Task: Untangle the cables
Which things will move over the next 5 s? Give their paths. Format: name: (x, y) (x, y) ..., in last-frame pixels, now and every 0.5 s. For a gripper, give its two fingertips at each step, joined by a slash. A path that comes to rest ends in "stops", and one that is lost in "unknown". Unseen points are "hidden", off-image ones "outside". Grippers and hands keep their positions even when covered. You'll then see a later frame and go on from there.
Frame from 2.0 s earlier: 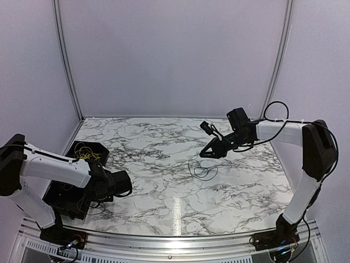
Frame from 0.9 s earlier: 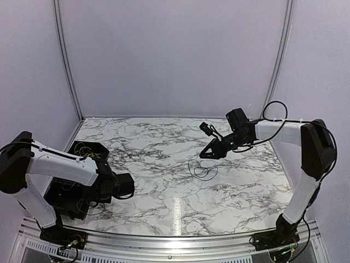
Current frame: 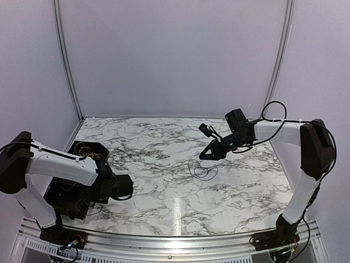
thin black cable: (202, 171) (202, 171) (202, 171) (202, 171) (202, 171) (202, 171) (202, 171) (204, 171) (207, 177) stops
thin black cable: (83, 203) (78, 196) (73, 193) (71, 194) (71, 197) (72, 198) hidden (72, 198) stops
robot's left gripper: (90, 194)/(90, 194) (72, 181)/(72, 181) (65, 183)/(69, 184) (69, 163)/(81, 165) (140, 148)/(153, 155) (174, 150)/(187, 152) (185, 161)/(192, 162) (191, 163)/(191, 163) (203, 153)/(203, 153) (200, 157)/(200, 157) (202, 152)/(202, 152)
robot's right gripper: (200, 158)/(201, 156) (199, 159)/(201, 156) (199, 159)/(201, 156) (200, 158)/(201, 156) (212, 158)/(215, 154) (211, 171)/(214, 166) (211, 170)/(214, 166) (212, 164)/(215, 159) (206, 151)/(209, 146) (213, 149)/(215, 141) (206, 159)/(207, 155)

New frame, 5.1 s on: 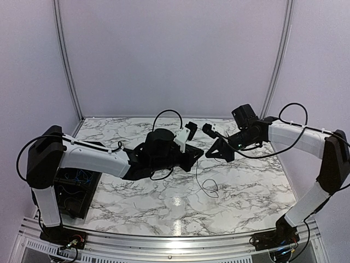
thin black cable: (207, 179) (205, 160) (209, 141) (207, 135) (184, 139) (155, 160) (109, 156) (86, 170) (83, 186) (92, 192) (89, 178)
robot's left gripper: (201, 151)/(203, 153) (205, 158)/(206, 158) (206, 163)/(206, 163) (199, 170)/(200, 170) (183, 159)/(183, 159) (153, 163)/(153, 163) (99, 153)/(99, 153) (71, 156)/(72, 156) (65, 173)/(65, 173) (64, 186)/(64, 186) (78, 168)/(78, 168)
robot's right gripper: (206, 156)/(206, 156) (207, 133)/(207, 133) (221, 97)/(221, 97) (226, 88)/(226, 88) (220, 135)/(222, 131) (213, 157)/(213, 149) (207, 166)/(207, 158) (207, 168)/(207, 159) (206, 170)/(206, 162) (203, 175)/(203, 167) (169, 168)/(170, 160)

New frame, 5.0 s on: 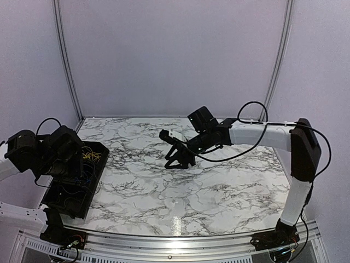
thin black cable: (89, 176) (113, 166) (115, 167) (121, 171) (150, 192) (160, 193) (160, 189) (157, 188) (140, 181) (95, 185) (72, 189)
robot's left gripper: (80, 167)/(80, 167) (102, 164)/(102, 164) (110, 164)/(110, 164) (108, 163)/(113, 163) (109, 160)/(121, 164) (140, 166)/(151, 169) (150, 170)/(154, 171) (154, 170)/(157, 171) (136, 167)/(136, 167) (83, 162)/(83, 162) (62, 168)/(62, 168)
robot's right gripper: (166, 167)/(167, 159) (133, 170)/(135, 161) (124, 169)/(125, 162) (126, 171)/(126, 171) (154, 173)/(154, 173) (164, 176)/(164, 176) (165, 170)/(165, 170) (165, 170)/(165, 170) (171, 169)/(172, 160) (180, 160)/(182, 152) (180, 161)/(181, 153)

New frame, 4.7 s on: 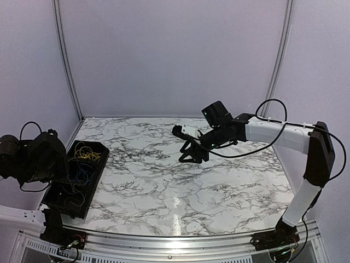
thin black cable: (74, 187) (71, 191) (74, 195) (77, 198) (83, 199) (84, 199) (84, 199) (84, 199) (80, 200) hidden hidden
robot's left gripper: (68, 166)/(68, 166) (60, 176)/(60, 176) (59, 184)/(59, 183) (61, 189)/(61, 188) (57, 184)/(65, 175) (67, 169)/(77, 164) (94, 192)/(107, 189) (99, 200)/(107, 198) (97, 192)/(97, 192) (77, 190)/(78, 190) (71, 191)/(77, 186)
robot's right gripper: (180, 160)/(182, 152) (180, 162)/(181, 154) (180, 165)/(181, 157) (180, 167)/(181, 159) (180, 169)/(181, 161) (180, 170)/(181, 162) (181, 171)/(181, 163) (181, 171)/(182, 164) (181, 173)/(182, 165) stops

